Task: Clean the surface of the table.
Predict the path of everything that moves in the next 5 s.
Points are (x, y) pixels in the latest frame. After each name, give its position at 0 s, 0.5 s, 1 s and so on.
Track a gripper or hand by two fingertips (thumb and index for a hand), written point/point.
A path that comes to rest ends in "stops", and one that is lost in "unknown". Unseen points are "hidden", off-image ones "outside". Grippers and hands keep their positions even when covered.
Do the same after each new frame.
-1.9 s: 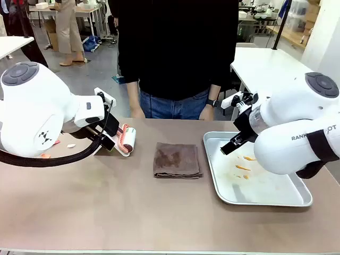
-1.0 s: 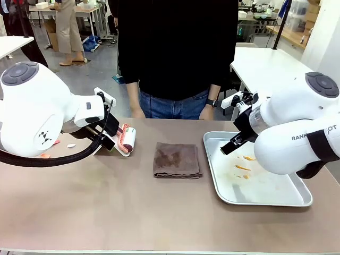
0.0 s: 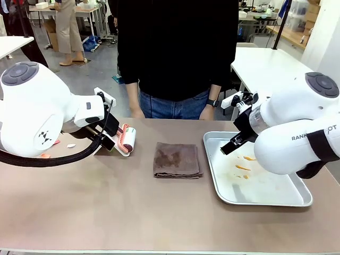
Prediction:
robot's left gripper: (110, 150)/(92, 137) (113, 151)/(95, 139) (85, 131)/(72, 124) (13, 109)/(13, 115) outside outside outside outside (24, 87)/(22, 99) (89, 105)/(78, 105) (104, 133)/(91, 123)
robot's right gripper: (239, 139)/(222, 151) (238, 140)/(220, 151) (264, 128)/(248, 128) (314, 119)/(307, 107) outside outside outside outside (316, 114)/(309, 97) (257, 120)/(240, 116) (223, 133)/(202, 139)

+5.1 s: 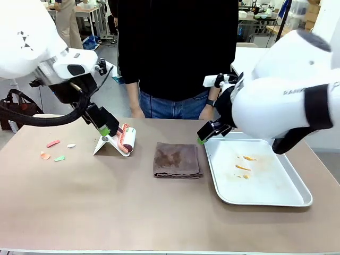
robot's left gripper: (106, 135)/(92, 123) (107, 130)/(92, 118) (108, 128)/(91, 118) (101, 117)/(78, 114) (103, 117)/(81, 119) (110, 117)/(89, 123) (113, 115)/(95, 127) stops
robot's right gripper: (221, 135)/(199, 141) (218, 136)/(197, 142) (215, 136)/(193, 141) (204, 141)/(181, 143) (196, 146)/(174, 147) (196, 146)/(174, 147) (194, 145)/(172, 146) (193, 146)/(171, 146) (199, 149)/(177, 149) (199, 149)/(177, 150) (202, 157)/(179, 155)

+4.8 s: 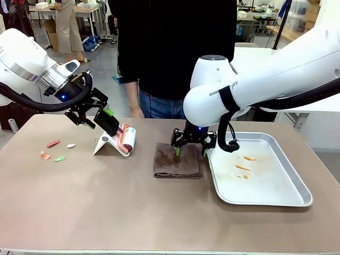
pink lint roller with black handle: (117, 131) (117, 131) (117, 131) (117, 131) (117, 131) (118, 131) (118, 131) (116, 127) (111, 116) (105, 106) (82, 95)
folded brown cloth: (177, 160) (177, 160) (177, 160) (177, 160) (177, 160) (177, 160) (177, 159) (178, 155) (180, 145) (183, 136) (206, 126)
robot's left gripper: (112, 116)/(96, 128) (112, 116)/(96, 128) (112, 116)/(96, 128) (112, 116)/(96, 128) (111, 118)/(99, 127) (108, 123)/(105, 125) (109, 123)/(105, 126) (109, 123)/(105, 125) (111, 113)/(107, 115) (104, 95)/(101, 99) (62, 84)/(61, 90)
robot's right gripper: (201, 155)/(178, 153) (202, 160)/(178, 157) (201, 161)/(178, 159) (200, 162)/(177, 159) (195, 162)/(180, 160) (189, 160)/(179, 159) (185, 159)/(182, 159) (185, 159)/(182, 159) (184, 156)/(181, 156) (179, 130)/(177, 128) (211, 121)/(210, 118)

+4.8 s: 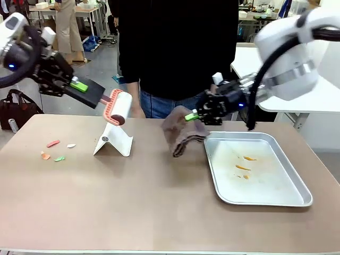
pink lint roller with black handle: (102, 99) (51, 90) (8, 83) (0, 87) stops
folded brown cloth: (184, 130) (240, 122) (293, 117) (316, 123) (319, 126) (320, 126) (320, 126) (320, 126) (320, 126) (307, 133) (292, 141)
hand on the right: outside outside (199, 124)/(203, 132) (199, 124)/(203, 132) (199, 124)/(203, 132) (199, 124)/(203, 132) (202, 119)/(210, 129) (208, 110)/(221, 125) (213, 101)/(233, 120) stops
robot's left gripper: (84, 90)/(82, 95) (21, 77)/(22, 84) outside outside stops
robot's right gripper: (190, 123)/(188, 120) (248, 115)/(247, 112) (306, 111)/(307, 108) (334, 118)/(336, 114) (333, 121)/(334, 117) (333, 121)/(334, 117) (333, 121)/(334, 117) (333, 121)/(334, 117) (333, 121)/(334, 117) (329, 122)/(331, 118) (294, 135)/(293, 133)

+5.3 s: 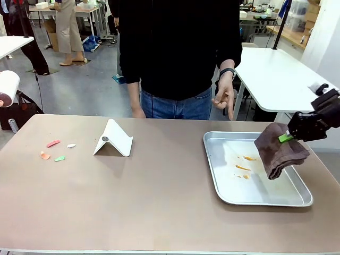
folded brown cloth: (280, 149) (290, 150) (280, 152) (266, 159) (255, 162) (242, 165) (235, 166) (240, 164) (252, 163) (250, 163) (248, 164)
hand on the left: (146, 123)/(141, 131) (146, 123)/(141, 131) (144, 123)/(139, 131) (137, 123)/(133, 132) (129, 124)/(125, 133) (130, 124)/(126, 132) (139, 123)/(134, 131) (151, 123)/(146, 131) (150, 123)/(146, 130) (147, 123)/(142, 131) (144, 124)/(139, 132)
hand on the right: (212, 100)/(231, 120) (212, 101)/(231, 120) (207, 105)/(222, 122) (199, 123)/(204, 131) (196, 123)/(201, 131) (195, 125)/(199, 134) (197, 125)/(200, 133) (209, 125)/(212, 133) (208, 125)/(211, 134) (205, 125)/(208, 134) (202, 125)/(205, 134)
robot's right gripper: (283, 142)/(281, 141) (292, 143)/(289, 143) (280, 145)/(277, 144) (262, 155)/(260, 155) (250, 159)/(247, 158) (231, 164)/(229, 163) (224, 166)/(222, 166) (234, 162)/(232, 162) (250, 160)/(247, 160) (259, 160)/(256, 159) (243, 162)/(241, 162)

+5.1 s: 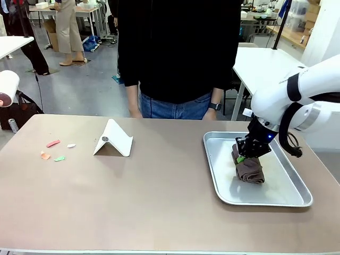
folded brown cloth: (248, 164) (239, 166) (237, 166) (247, 161) (256, 154) (276, 138) (299, 120) (312, 111) (320, 109) (328, 107) (328, 107)
robot's right gripper: (240, 163)/(237, 162) (225, 169)/(223, 169) (233, 166)/(230, 166) (251, 159)/(248, 158) (262, 151)/(259, 150) (266, 134)/(264, 132) (291, 114)/(291, 111) outside (338, 100)/(339, 97) stops

